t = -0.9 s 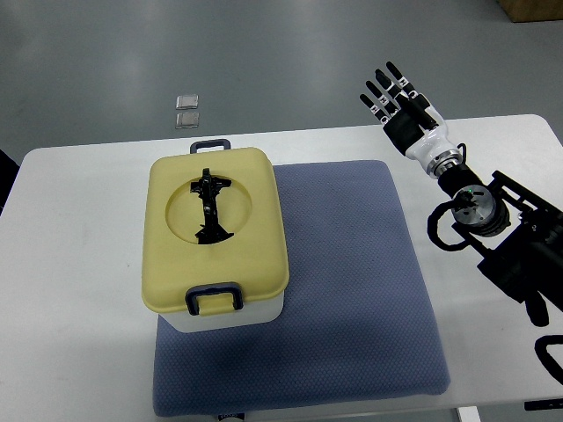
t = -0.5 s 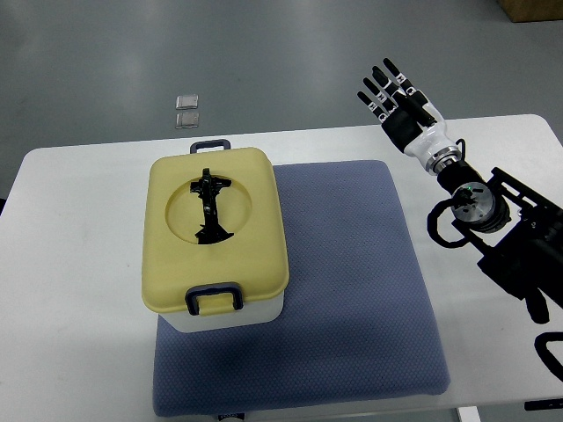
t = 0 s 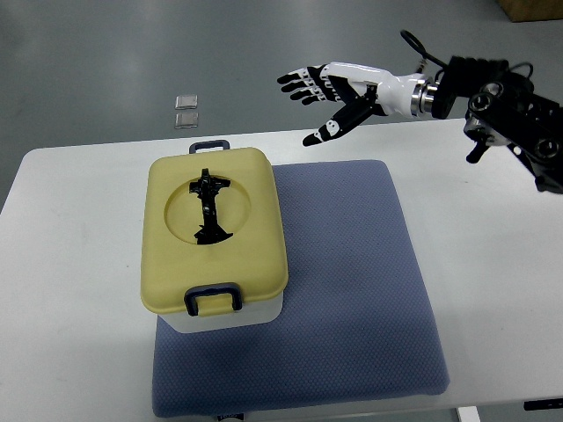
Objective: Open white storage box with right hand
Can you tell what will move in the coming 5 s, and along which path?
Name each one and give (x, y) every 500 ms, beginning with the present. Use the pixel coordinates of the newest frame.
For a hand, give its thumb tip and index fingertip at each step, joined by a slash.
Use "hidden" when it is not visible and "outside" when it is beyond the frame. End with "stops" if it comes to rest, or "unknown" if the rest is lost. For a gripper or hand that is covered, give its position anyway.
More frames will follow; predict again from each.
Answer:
yellow lid with black handle: (215, 227) (215, 227) (215, 227) (215, 227) (215, 227) (207, 225) (207, 198) (347, 177) (418, 214) (365, 246) (357, 258)
five-fingered robot hand: (304, 142)/(280, 81) (249, 170)/(169, 130) (237, 190)/(155, 157) (230, 201)/(149, 168) (222, 206)/(157, 181) (208, 190)/(178, 190) (221, 152)/(199, 157) (355, 128)/(333, 134) (427, 176)/(405, 181) (357, 213)/(338, 217) (374, 232)/(327, 203)

